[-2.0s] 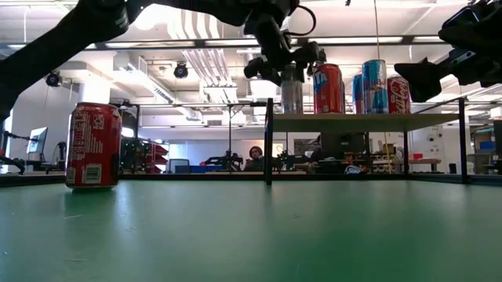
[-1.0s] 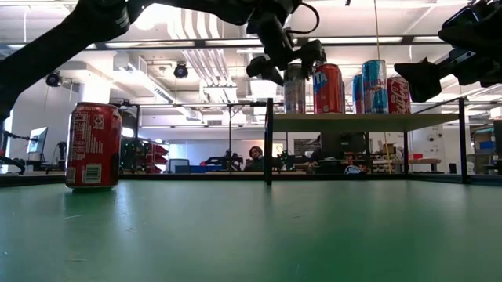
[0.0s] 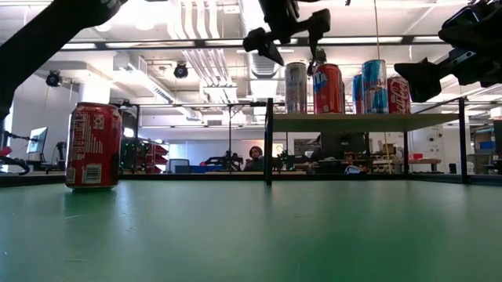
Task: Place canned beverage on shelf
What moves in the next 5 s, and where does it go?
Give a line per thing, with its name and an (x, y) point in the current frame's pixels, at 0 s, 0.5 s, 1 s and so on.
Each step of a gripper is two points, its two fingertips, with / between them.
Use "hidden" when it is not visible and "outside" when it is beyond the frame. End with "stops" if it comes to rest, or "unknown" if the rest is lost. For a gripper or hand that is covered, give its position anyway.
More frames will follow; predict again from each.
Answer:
red Coca-Cola can: (93, 146) (93, 146) (93, 146) (93, 146) (93, 146) (93, 146) (93, 146) (90, 146) (125, 129) (200, 114) (250, 112)
robot's left gripper: (284, 64)/(314, 56) (247, 63)/(283, 56) (217, 70)/(261, 64) (111, 70)/(155, 74) (64, 84)/(119, 94) (59, 92)/(125, 102) (54, 118)/(120, 127) (66, 133)/(112, 138) (110, 112)/(150, 114) (193, 105)/(224, 102) (255, 94)/(279, 86)

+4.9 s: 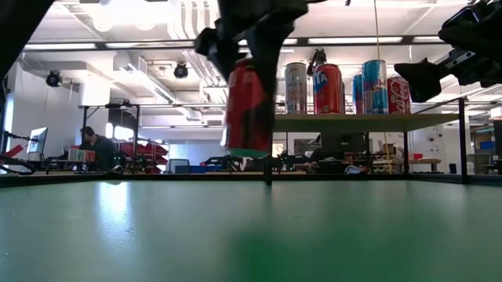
red Coca-Cola can: (250, 108) (249, 128) (248, 148) (246, 168) (249, 168) (251, 168) (252, 168) (246, 168) (239, 168) (236, 168) (233, 168)
robot's left gripper: (244, 98)/(269, 90) (289, 86)/(304, 71) (318, 85)/(306, 79) (328, 89)/(318, 86) (265, 105)/(300, 98) (233, 106)/(267, 109) (229, 136)/(258, 144) (225, 163)/(253, 172) (209, 173)/(238, 181) (208, 175)/(236, 179) (198, 190)/(234, 192)

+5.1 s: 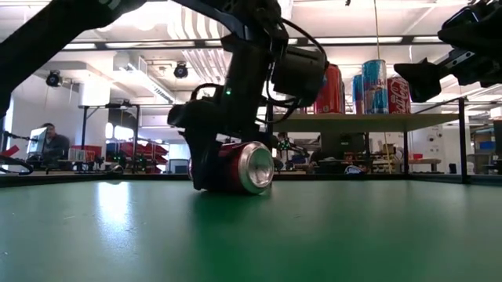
red Coca-Cola can: (232, 168) (233, 168) (233, 150) (233, 143) (235, 146) (243, 145) (255, 146) (257, 144) (257, 144) (262, 144) (287, 145)
robot's left gripper: (197, 196)/(233, 197) (197, 191)/(228, 192) (207, 157)/(243, 155) (211, 138)/(248, 134) (213, 134)/(252, 130) (225, 122)/(262, 117) (238, 108)/(275, 101) (231, 111)/(278, 108) (224, 114)/(282, 112) (227, 144)/(276, 144) (247, 143)/(290, 142)

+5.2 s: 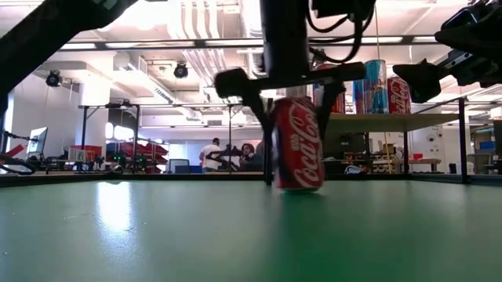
robot's left gripper: (276, 145)/(317, 140) (285, 148)/(319, 144) (282, 151)/(315, 147) (280, 150)/(322, 145) (249, 130)/(305, 127) (194, 88)/(268, 85) outside/(128, 13) outside outside outside outside

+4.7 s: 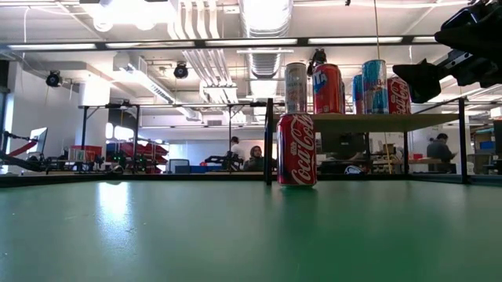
white Celsius Tropical Vibe can: hidden (0, 102) (78, 103) (150, 109) (175, 116) (195, 120) (214, 125) stops
robot's left gripper: outside outside (27, 45)/(83, 51) (138, 75)/(169, 72) (189, 76)/(199, 69) (213, 79)/(210, 70) (217, 97)/(212, 87) (206, 95)/(214, 82) (181, 88)/(228, 75) (178, 77)/(244, 62) (179, 93)/(249, 89)

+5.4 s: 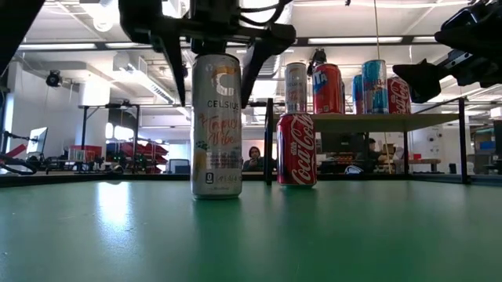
white Celsius Tropical Vibe can: (217, 126) (264, 124) (259, 130) (253, 136) stops
robot's left gripper: (185, 106)/(241, 108) (240, 104)/(281, 101) (239, 110)/(274, 109) (235, 121)/(270, 122) (234, 120)/(275, 121) (223, 94)/(277, 90) (124, 65)/(168, 58) (176, 85)/(194, 62) (182, 91)/(192, 76) (154, 83)/(160, 65) (137, 96)/(141, 79)

